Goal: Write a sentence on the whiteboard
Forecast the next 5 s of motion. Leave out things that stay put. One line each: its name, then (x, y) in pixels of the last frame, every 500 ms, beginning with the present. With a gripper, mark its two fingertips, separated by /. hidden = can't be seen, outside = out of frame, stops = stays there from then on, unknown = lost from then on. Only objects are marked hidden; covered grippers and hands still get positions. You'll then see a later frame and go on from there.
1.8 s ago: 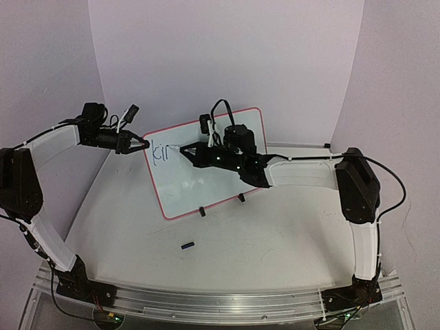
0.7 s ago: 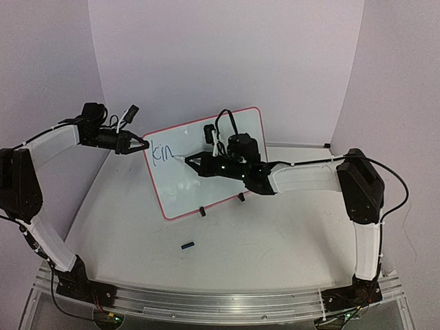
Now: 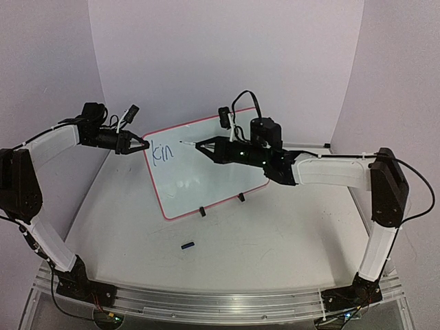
white marker pen: (197, 144) (195, 146) (192, 147) (190, 149) (191, 156) (194, 153) (195, 141) (194, 140) (196, 157) (200, 145) (199, 142)
right gripper: (196, 143)/(195, 147) (194, 145)/(194, 149) (191, 146)/(191, 150) (189, 148)/(189, 152) (190, 154)/(190, 158) (192, 151)/(192, 155) (192, 140)/(192, 144) (192, 138)/(192, 142) (194, 155)/(194, 159) (198, 144)/(198, 148) (197, 141)/(197, 145)

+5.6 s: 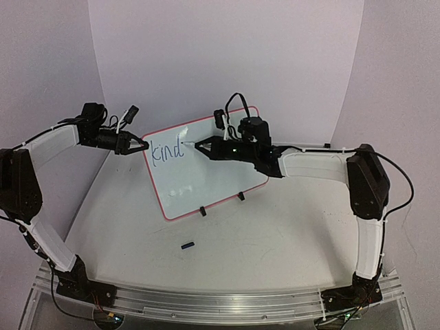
white marker pen: (197, 144) (199, 152) (199, 155) (199, 151) (199, 144) (204, 146) (208, 154) (208, 148) (210, 146) (212, 145) (212, 143)
right gripper: (195, 143)/(195, 147) (197, 150)/(197, 154) (197, 153)/(197, 157) (198, 149)/(197, 153) (198, 143)/(197, 146) (203, 145)/(202, 149) (206, 153)/(205, 157) (206, 147)/(205, 151) (208, 145)/(207, 148) (210, 144)/(209, 147) (210, 141)/(209, 145)

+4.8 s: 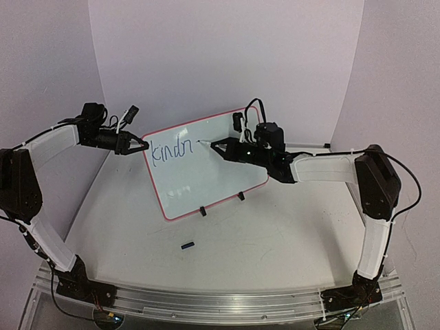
white marker pen: (213, 144) (211, 141) (209, 143) (212, 149) (217, 146) (223, 139) (220, 139) (218, 140) (216, 141) (220, 146) (221, 149)
right gripper: (211, 143)/(210, 146) (209, 140)/(208, 144) (208, 142)/(207, 146) (210, 148)/(210, 152) (215, 145)/(215, 148) (221, 137)/(221, 141) (218, 138)/(218, 141) (216, 139)/(216, 142) (214, 140)/(213, 144) (218, 144)/(217, 148) (219, 148)/(218, 151)

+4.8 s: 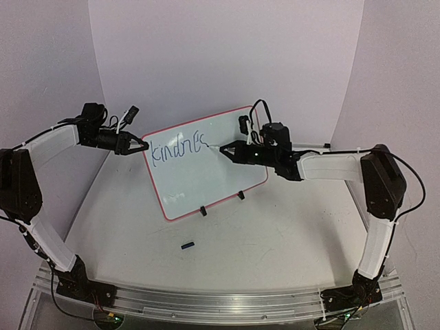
white marker pen: (222, 148) (219, 150) (221, 140) (221, 139) (221, 138) (221, 140) (224, 143) (226, 146) (227, 149) (232, 137) (246, 134)
right gripper: (220, 147)/(219, 151) (217, 148)/(216, 152) (220, 139)/(219, 143) (220, 137)/(219, 141) (219, 137)/(219, 141) (220, 138)/(219, 142) (222, 141)/(222, 146) (224, 145)/(224, 149) (224, 148)/(224, 152) (230, 135)/(229, 139) (245, 132)/(244, 136)

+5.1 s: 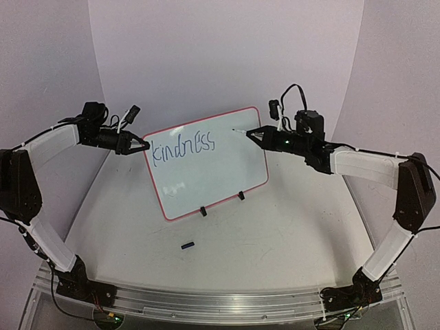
white marker pen: (248, 133) (240, 129) (236, 128) (235, 135) (236, 145) (237, 141) (239, 144) (238, 147) (237, 148) (239, 144) (241, 139)
right gripper: (247, 131)/(246, 135) (238, 126)/(237, 131) (234, 126)/(233, 130) (233, 133)/(233, 137) (234, 143)/(234, 147) (235, 139)/(235, 143) (236, 142)/(236, 146) (236, 145)/(236, 149) (235, 146)/(235, 150) (237, 143)/(237, 146) (239, 138)/(239, 142)

